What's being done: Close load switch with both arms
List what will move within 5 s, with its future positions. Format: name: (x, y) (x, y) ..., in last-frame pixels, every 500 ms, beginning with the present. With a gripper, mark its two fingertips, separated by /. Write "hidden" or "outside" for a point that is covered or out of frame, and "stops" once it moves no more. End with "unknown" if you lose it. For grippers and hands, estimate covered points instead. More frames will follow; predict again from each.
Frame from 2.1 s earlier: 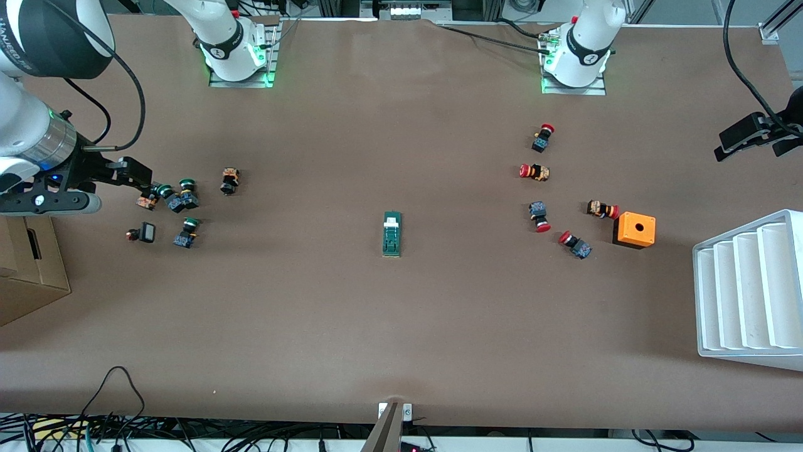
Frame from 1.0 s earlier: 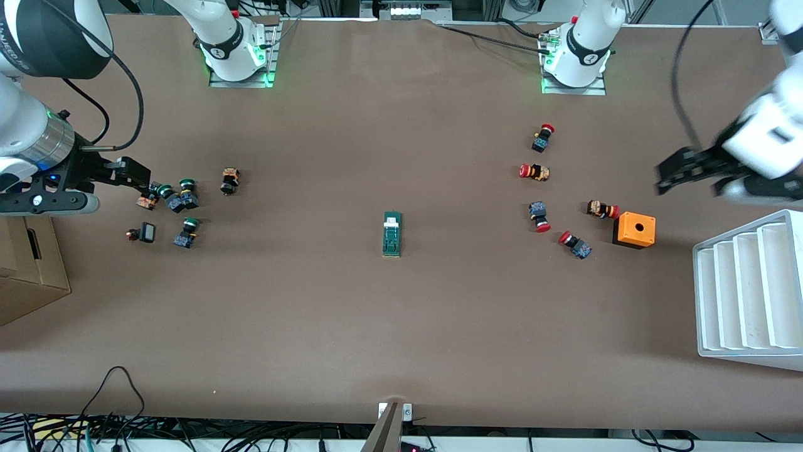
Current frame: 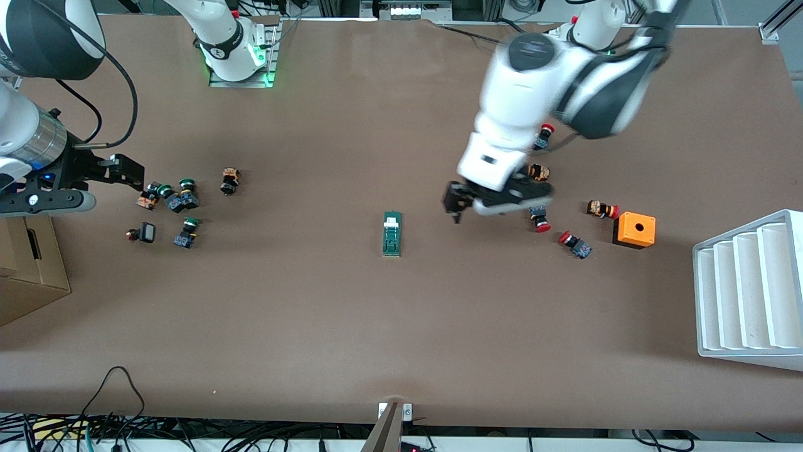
robot's left gripper: (458, 222)/(499, 214) (396, 213)/(433, 204) (384, 210)/(418, 206) (380, 215)/(412, 213) (376, 219)/(407, 219) (374, 220)/(405, 220) (380, 223)/(403, 223) stops
robot's right gripper: (90, 191)/(140, 188) (91, 185)/(141, 178) (120, 203)/(165, 195) (188, 236)/(227, 237) (237, 256)/(273, 264) (291, 266)/(320, 284) (351, 249)/(373, 273) (369, 242)/(382, 263) (380, 230)/(389, 249) (387, 224)/(394, 239) (391, 215)/(397, 229)

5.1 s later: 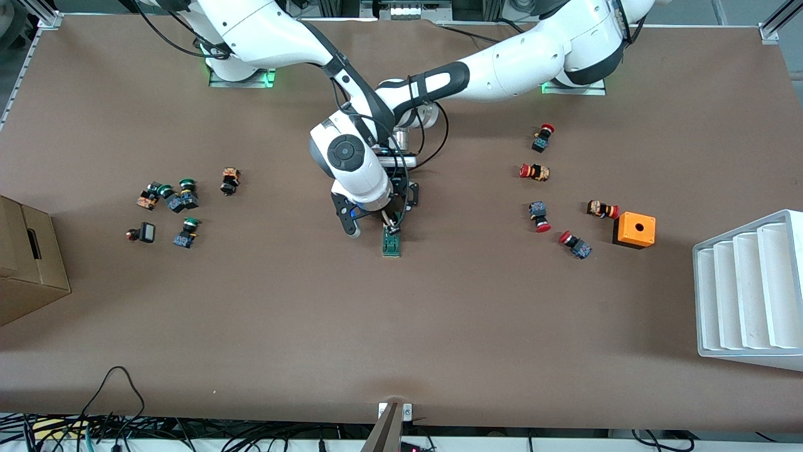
robot's right gripper: (391, 215)/(397, 229) (390, 213)/(396, 227) (390, 215)/(396, 229) (390, 216)/(397, 229) (390, 217)/(395, 227) (389, 216)/(395, 227) (389, 219)/(394, 230) (388, 220)/(393, 231) (388, 223)/(392, 231) (387, 228)/(390, 235) (388, 232)/(391, 239)

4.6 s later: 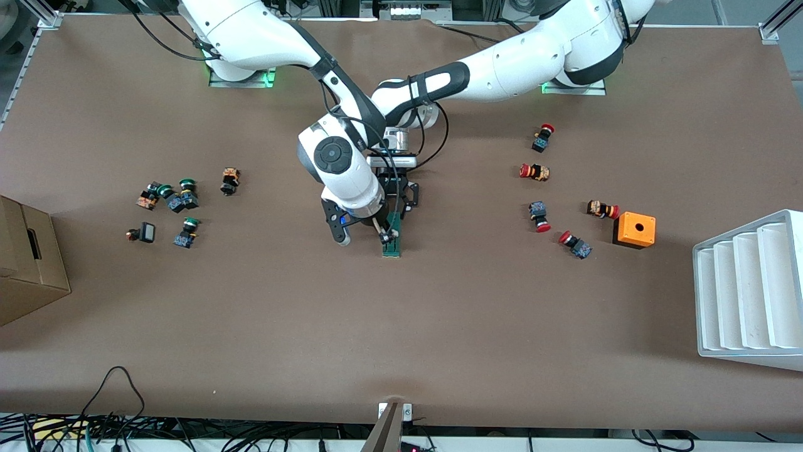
white load switch lever: (390, 231) (390, 233) (390, 237) (390, 241) (390, 245) stops
robot's left gripper: (385, 224)/(403, 224) (385, 224)/(403, 224) (385, 224)/(403, 224) (385, 224)/(403, 224) (385, 224)/(403, 224) (385, 224)/(403, 224) (385, 224)/(403, 224) (385, 224)/(403, 224) (384, 225)/(408, 225) (378, 222)/(410, 220) (364, 200)/(398, 197)
robot's right gripper: (387, 229)/(390, 236) (388, 232)/(391, 239) (388, 235)/(390, 242) (387, 240)/(390, 248) (387, 244)/(390, 253) (386, 249)/(389, 257) (385, 249)/(388, 257) (372, 253)/(378, 268) (294, 237)/(316, 266) (186, 204)/(222, 219) (104, 178)/(146, 179)

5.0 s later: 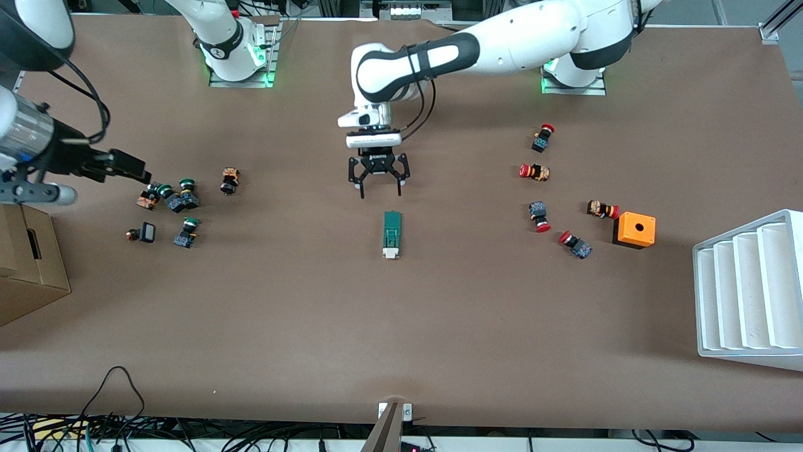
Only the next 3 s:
robot's left gripper: (365, 201)/(399, 198) (369, 192)/(406, 185) (385, 202)/(426, 191) (456, 233)/(499, 223) (506, 247)/(551, 240) (591, 236)/(638, 230) (659, 201)/(709, 198)
robot's right gripper: (108, 179)/(149, 181) (103, 183)/(146, 183) (89, 186)/(134, 187) (74, 180)/(121, 181) stops

